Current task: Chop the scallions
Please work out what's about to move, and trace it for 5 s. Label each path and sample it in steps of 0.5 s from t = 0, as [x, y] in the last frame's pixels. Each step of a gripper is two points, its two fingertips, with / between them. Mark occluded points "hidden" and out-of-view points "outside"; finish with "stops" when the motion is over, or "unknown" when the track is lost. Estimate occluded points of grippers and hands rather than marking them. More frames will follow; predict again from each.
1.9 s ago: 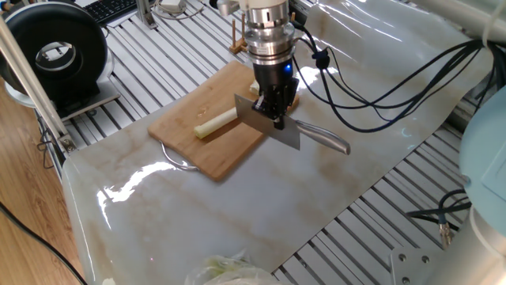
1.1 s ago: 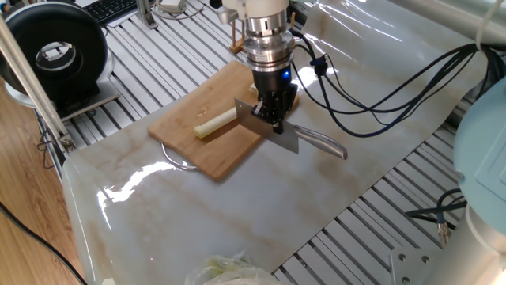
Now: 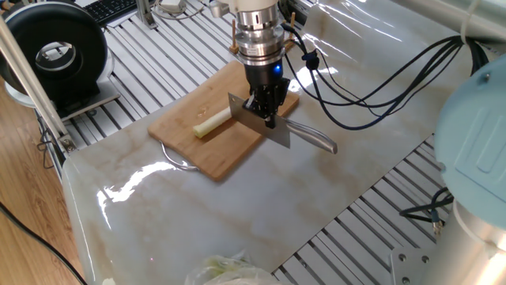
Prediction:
steel cleaver: [275, 123] [274, 122] [272, 121] [273, 120] [265, 118] [242, 119] [223, 119] [209, 117] [199, 116] [197, 116] [195, 116]
gripper: [272, 127]/[272, 126] [270, 124]/[270, 124] [268, 123]/[269, 123] [270, 123]/[271, 123] [265, 121]/[265, 121] [240, 122]/[240, 122] [215, 125]/[215, 125] [199, 122]/[199, 122] [197, 122]/[197, 122] stops

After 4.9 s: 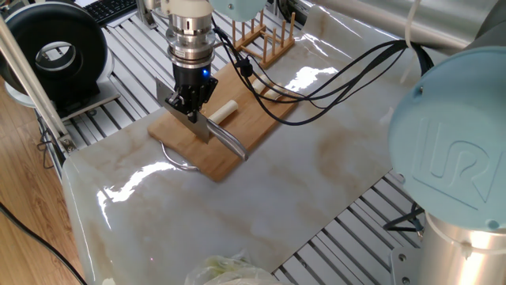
steel cleaver: [195, 116] [196, 115] [198, 113] [200, 110] [202, 108] [203, 107] [204, 106] [202, 107] [203, 101] [209, 86] [214, 74]
long scallion stalk: [215, 120] [216, 118] [218, 116] [222, 114] [223, 112] stops
gripper: [193, 121]/[194, 120] [194, 120]/[195, 119] [196, 117]/[197, 117] [199, 114]/[199, 114] [200, 112]/[201, 111] [202, 110]/[202, 110] [203, 110]/[203, 109] [199, 112]/[200, 112] [202, 103]/[202, 103] [209, 87]/[209, 86] [213, 78]/[213, 78]

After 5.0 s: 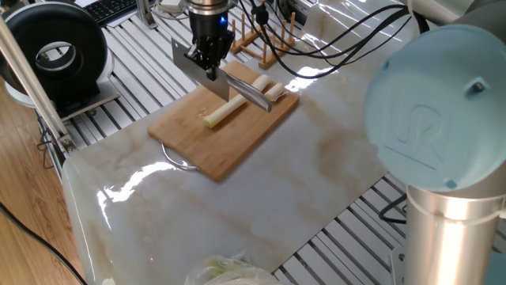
steel cleaver: [214, 74] [216, 75] [218, 75] [221, 75] [223, 74] [225, 75] [226, 81] [227, 85] stops
gripper: [213, 79]/[213, 79] [214, 77]/[214, 76] [216, 76]/[217, 76] [218, 79]/[218, 79] [221, 77]/[221, 77] [221, 79]/[221, 79] [222, 87]/[222, 86] [224, 91]/[224, 90] stops

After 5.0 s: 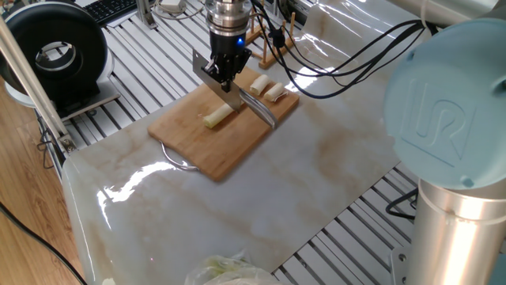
steel cleaver: [228, 86] [227, 86] [226, 87] [225, 88] [226, 89] [227, 90] [228, 92] [228, 92] [228, 92] [228, 96] [227, 96]

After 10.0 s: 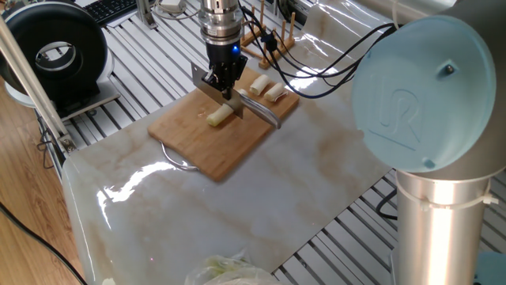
steel cleaver: [229, 94] [229, 93] [229, 92] [227, 90] [223, 88] [221, 86] [220, 84] [219, 85] [219, 87] [221, 88] [227, 88]
long scallion stalk: [227, 108] [227, 107] [227, 106] [225, 105] [220, 104] [219, 102] [218, 103] [218, 103] [217, 102] [219, 103] [226, 106]
gripper: [227, 98]/[227, 97] [226, 98]/[226, 97] [226, 96]/[227, 96] [224, 95]/[225, 95] [220, 92]/[220, 92] [218, 90]/[218, 89] [217, 88]/[218, 87] [216, 88]/[216, 87] [215, 89]/[215, 89] [220, 95]/[220, 95] [227, 93]/[228, 93]

